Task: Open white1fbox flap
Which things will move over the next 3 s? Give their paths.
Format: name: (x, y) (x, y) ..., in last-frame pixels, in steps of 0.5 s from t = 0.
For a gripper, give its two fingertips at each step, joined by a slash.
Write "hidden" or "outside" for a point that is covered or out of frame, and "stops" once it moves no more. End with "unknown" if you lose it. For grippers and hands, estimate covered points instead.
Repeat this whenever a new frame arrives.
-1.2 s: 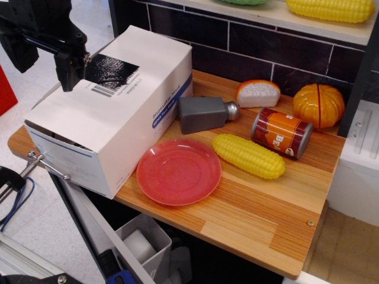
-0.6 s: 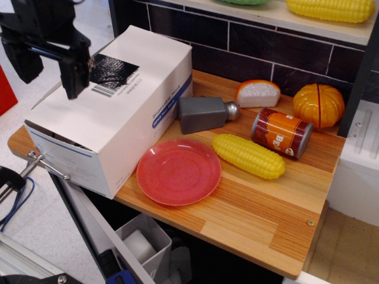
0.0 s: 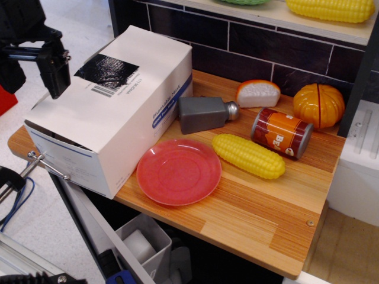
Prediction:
white cardboard box with flap: (113, 112) (113, 112) (114, 112) (116, 112) (118, 110) (117, 105) (117, 107)
red plate: (179, 172) (179, 172) (180, 172) (183, 173) (186, 175) stops
black robot gripper: (14, 92)/(57, 97) (14, 108)/(54, 110) (25, 110)/(68, 109) (34, 110)/(78, 106) (40, 98)/(85, 94) (56, 67)/(106, 69) (105, 57)/(167, 75)

